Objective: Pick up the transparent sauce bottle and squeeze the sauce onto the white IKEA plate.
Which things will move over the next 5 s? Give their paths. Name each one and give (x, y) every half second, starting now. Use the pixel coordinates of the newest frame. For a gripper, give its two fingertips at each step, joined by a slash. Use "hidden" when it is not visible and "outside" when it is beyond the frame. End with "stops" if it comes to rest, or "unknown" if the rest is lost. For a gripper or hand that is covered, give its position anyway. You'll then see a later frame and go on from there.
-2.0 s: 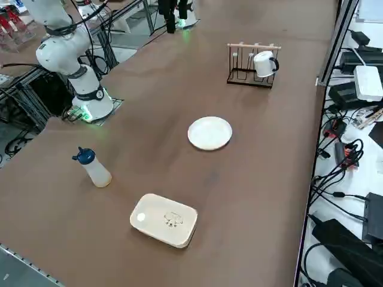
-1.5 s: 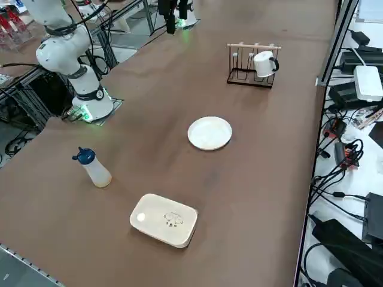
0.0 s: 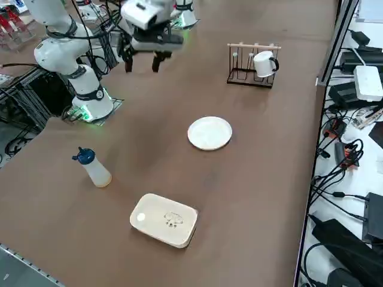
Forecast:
translucent sauce bottle with blue cap: (94, 168) (94, 168) (94, 168) (94, 168) (94, 168) (94, 168) (94, 168) (93, 168) (92, 168) (91, 169) (108, 162)
gripper: (128, 71)/(155, 71) (137, 97)/(162, 103) (130, 112)/(153, 124) (121, 132)/(141, 146) (110, 135)/(125, 151) (103, 141)/(114, 156) (94, 153)/(104, 169) (88, 158)/(97, 174) (82, 159)/(90, 176) (79, 164)/(84, 176) (86, 167)/(92, 176)

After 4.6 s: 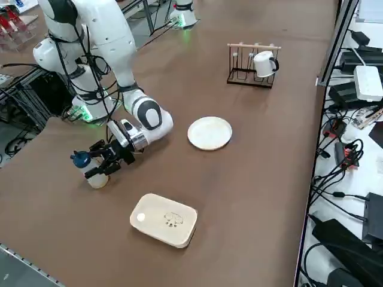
translucent sauce bottle with blue cap: (90, 170) (114, 160) (138, 150) (161, 136) (182, 119) (202, 101) (211, 92) (215, 86) (217, 89) (218, 94) hidden
gripper: (79, 165)/(85, 176) (89, 167)/(96, 176) (123, 153)/(131, 160) (153, 135)/(162, 142) (177, 118)/(188, 125) (195, 105)/(206, 111) (206, 98)/(216, 101) (208, 92)/(217, 94) (207, 89)/(217, 91) (207, 100)/(217, 101) (211, 98)/(220, 99)

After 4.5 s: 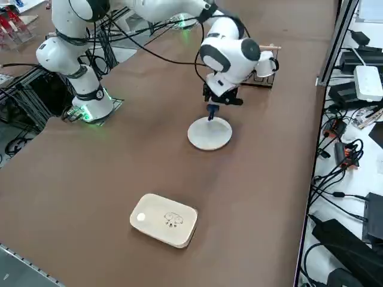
gripper: (207, 100)/(217, 101) (211, 98)/(220, 99) (214, 101)/(223, 102) (217, 107)/(227, 108) (215, 112)/(224, 114) (207, 110)/(217, 112) (204, 112)/(213, 114) (198, 112)/(208, 114) (196, 105)/(205, 108) (203, 99)/(212, 101) (211, 98)/(220, 101)

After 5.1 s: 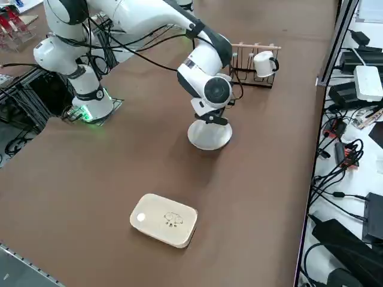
translucent sauce bottle with blue cap: hidden hidden hidden hidden hidden hidden (217, 97) (214, 96) (199, 100) (183, 106) (162, 118)
gripper: (212, 99)/(222, 102) (219, 106)/(228, 108) (211, 114)/(221, 116) (206, 110)/(215, 113) (210, 107)/(219, 109) (209, 104)/(218, 106) (209, 104)/(218, 106) (208, 102)/(217, 106) (191, 100)/(201, 105) (175, 102)/(184, 108) (155, 111)/(163, 117)

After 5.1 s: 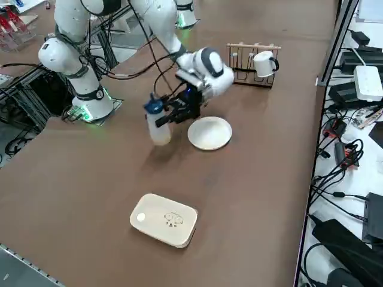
translucent sauce bottle with blue cap: (157, 121) (125, 144) (103, 158) (93, 164) (82, 170) (78, 173) (79, 171) stops
gripper: (148, 119)/(155, 125) (115, 139)/(121, 145) (82, 162)/(86, 170) (68, 167)/(71, 176) (66, 170)/(69, 179) (68, 169)/(70, 178) (70, 167)/(72, 177) (70, 160)/(75, 178) (74, 159)/(80, 177) (78, 153)/(84, 171) (89, 149)/(96, 167)

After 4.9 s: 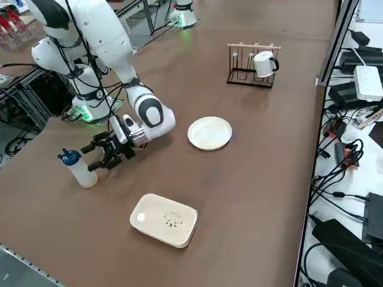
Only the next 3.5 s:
gripper: (83, 151)/(90, 169) (115, 138)/(125, 154) (146, 123)/(159, 139) (169, 101)/(187, 116) (183, 90)/(205, 97) (193, 76)/(213, 74) (192, 50)/(209, 37) (178, 40)/(192, 24)

